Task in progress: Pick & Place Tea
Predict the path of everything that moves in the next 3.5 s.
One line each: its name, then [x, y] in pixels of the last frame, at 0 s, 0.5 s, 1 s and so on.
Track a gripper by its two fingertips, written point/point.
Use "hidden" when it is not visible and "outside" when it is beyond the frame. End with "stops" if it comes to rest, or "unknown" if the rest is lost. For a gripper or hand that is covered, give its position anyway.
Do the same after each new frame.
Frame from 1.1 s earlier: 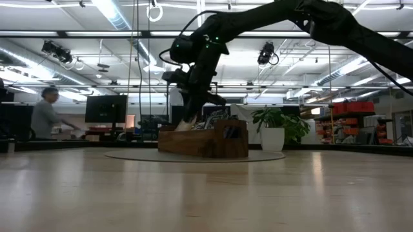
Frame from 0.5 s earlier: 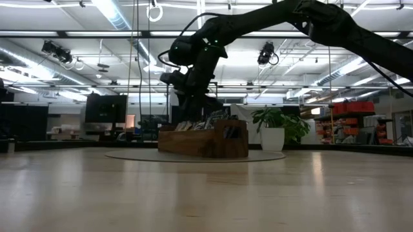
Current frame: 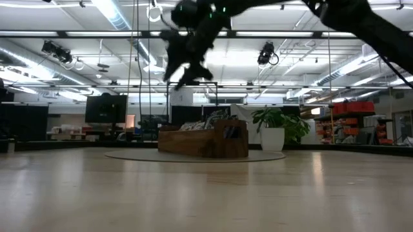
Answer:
robot's left gripper: outside outside [76, 19]/[76, 18] [80, 18]/[80, 18] [82, 12]/[82, 11] [103, 18]/[102, 17] [100, 25]/[100, 24] [102, 24]/[101, 22]
robot's right gripper: [165, 83]/[176, 91] outside/[140, 9] outside outside outside [300, 28]/[299, 31] [315, 47]/[314, 49] [322, 54]/[321, 56]

